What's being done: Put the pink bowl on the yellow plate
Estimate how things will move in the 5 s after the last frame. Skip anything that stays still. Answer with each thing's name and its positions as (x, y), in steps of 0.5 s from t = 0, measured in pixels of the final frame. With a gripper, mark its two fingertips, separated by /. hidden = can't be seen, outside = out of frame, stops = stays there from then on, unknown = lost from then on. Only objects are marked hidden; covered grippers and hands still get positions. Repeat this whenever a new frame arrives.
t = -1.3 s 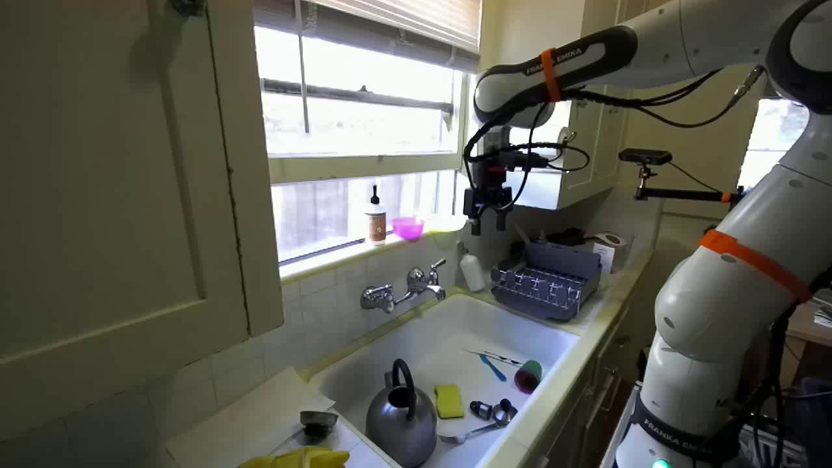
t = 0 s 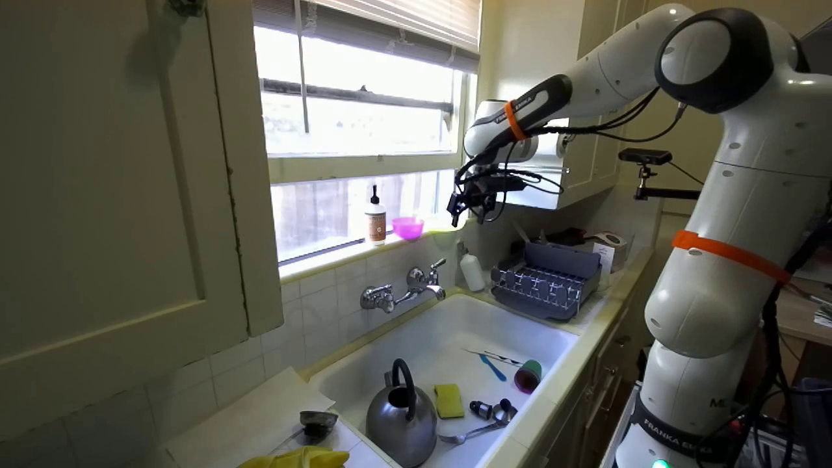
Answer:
gripper: (479, 223)/(456, 227) (464, 213)/(441, 216) (466, 213)/(443, 216) (462, 217)/(438, 216) (451, 217)/(428, 214) (451, 221)/(428, 218) (446, 223)/(423, 219) (439, 226)/(418, 222) (428, 227)/(420, 225) (420, 224)/(420, 224) (427, 212)/(426, 212)

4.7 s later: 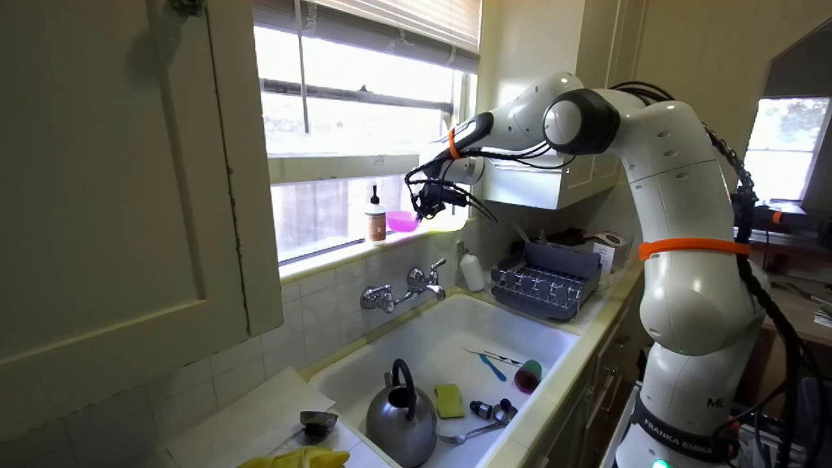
pink bowl: (403, 221) (422, 211) (433, 211) (435, 212) stops
gripper: (419, 221)/(419, 221) (436, 209)/(435, 209) (452, 212)/(451, 212) (450, 214)/(449, 213) (453, 214)/(452, 213) (453, 215)/(452, 215) (455, 216)/(448, 214) (461, 214)/(442, 208) (454, 209)/(433, 203) (452, 206)/(429, 201) (462, 206)/(439, 204)

